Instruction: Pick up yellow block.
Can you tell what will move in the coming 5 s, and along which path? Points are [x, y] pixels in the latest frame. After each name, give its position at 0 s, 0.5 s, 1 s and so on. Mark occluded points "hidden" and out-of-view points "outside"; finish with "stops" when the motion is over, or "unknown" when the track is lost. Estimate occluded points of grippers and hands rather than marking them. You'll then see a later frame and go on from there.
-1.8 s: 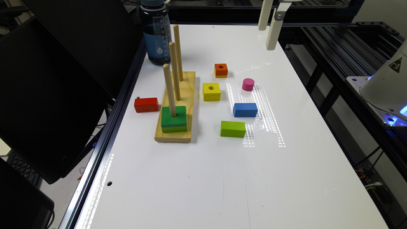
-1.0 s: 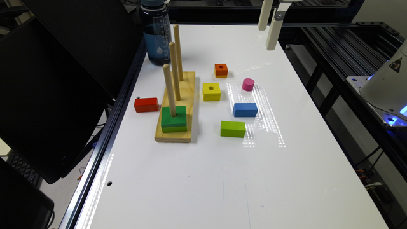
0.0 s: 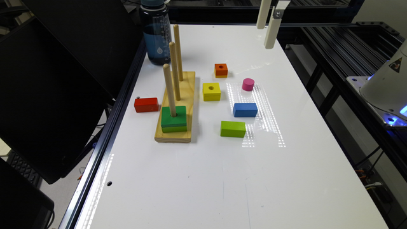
gripper: [263, 34] [250, 35] [242, 34] [223, 34] [220, 35] [218, 49] [219, 55] [216, 61] [215, 72] [214, 72] [213, 76]

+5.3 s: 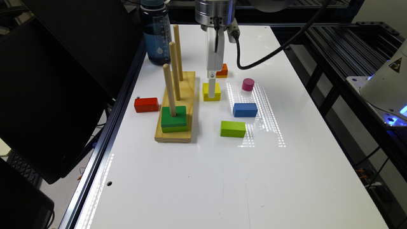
yellow block with hole: [212, 92] [212, 92] [212, 92] [212, 92] [212, 92] [212, 92] [211, 92] [211, 92] [211, 90] [210, 82] [211, 73]
gripper: [212, 80] [212, 86] [211, 86] [211, 88] [211, 89] [211, 89] [211, 89] [211, 89] [211, 89] [210, 78] [210, 70]

